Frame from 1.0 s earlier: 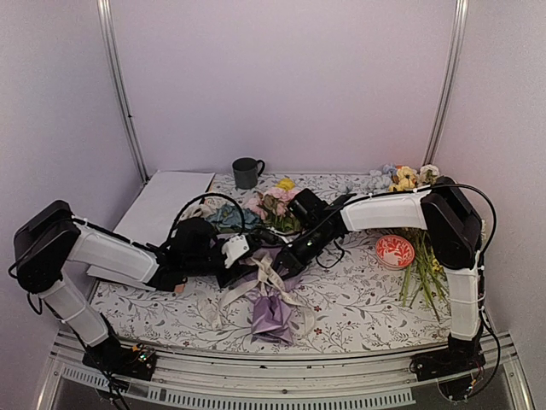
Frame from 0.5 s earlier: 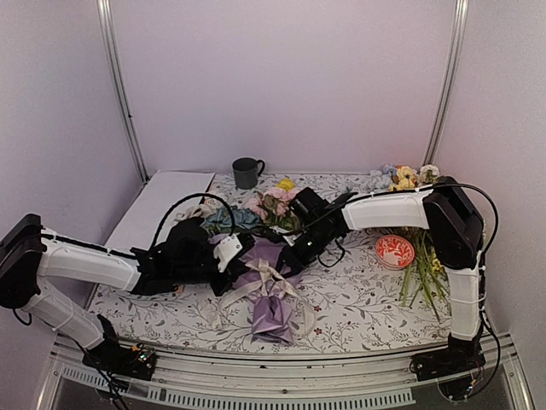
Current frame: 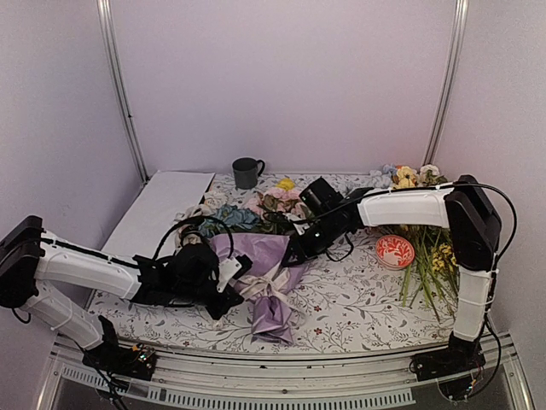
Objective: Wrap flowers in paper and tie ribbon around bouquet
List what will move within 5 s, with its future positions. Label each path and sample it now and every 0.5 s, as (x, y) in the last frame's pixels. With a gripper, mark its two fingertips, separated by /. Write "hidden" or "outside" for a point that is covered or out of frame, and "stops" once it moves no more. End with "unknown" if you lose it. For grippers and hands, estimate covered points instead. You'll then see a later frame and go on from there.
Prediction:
cream ribbon: (262, 290) (264, 294) (271, 297) (269, 297) (271, 297) (264, 298) (258, 299) (258, 299) (257, 297) (249, 293) (251, 302)
robot's left gripper: (242, 300)/(242, 301) (233, 307)/(233, 307) (229, 299)/(229, 299) (223, 294)/(223, 294) (222, 295)/(222, 295) (213, 298)/(213, 298) (212, 297)/(212, 297) (213, 298)/(213, 298) (214, 298)/(214, 298) stops
robot's right gripper: (284, 264)/(284, 264) (305, 282)/(305, 282) (326, 300)/(327, 300) (328, 295)/(328, 296) (337, 299)/(338, 299) (344, 300)/(344, 300) (331, 294)/(334, 294) (262, 270)/(272, 266) (262, 285)/(262, 285) (250, 267)/(250, 267) (297, 279)/(301, 273)

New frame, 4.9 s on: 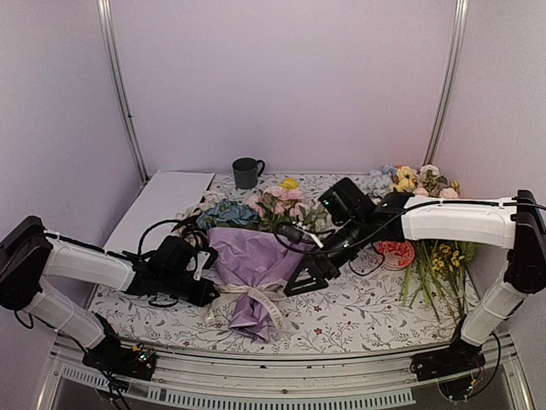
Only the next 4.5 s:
cream ribbon: (251, 302) (251, 302) (252, 301) (255, 300) (258, 299) (261, 298) stops
robot's left gripper: (218, 297)/(218, 297) (219, 297)/(219, 297) (219, 297)/(219, 297) (219, 297)/(219, 297) (218, 297)/(218, 297) (220, 297)/(220, 297) (221, 297)/(221, 297) (216, 293)/(230, 300) (175, 208)/(202, 209) (125, 225)/(155, 218)
robot's right gripper: (287, 291)/(291, 284) (282, 282)/(296, 285) (278, 283)/(284, 284) (288, 293)/(289, 293) (302, 295)/(302, 295) (321, 303)/(321, 304) (324, 308)/(324, 308) (314, 283)/(326, 287) (383, 168)/(401, 179) (428, 187)/(451, 197)

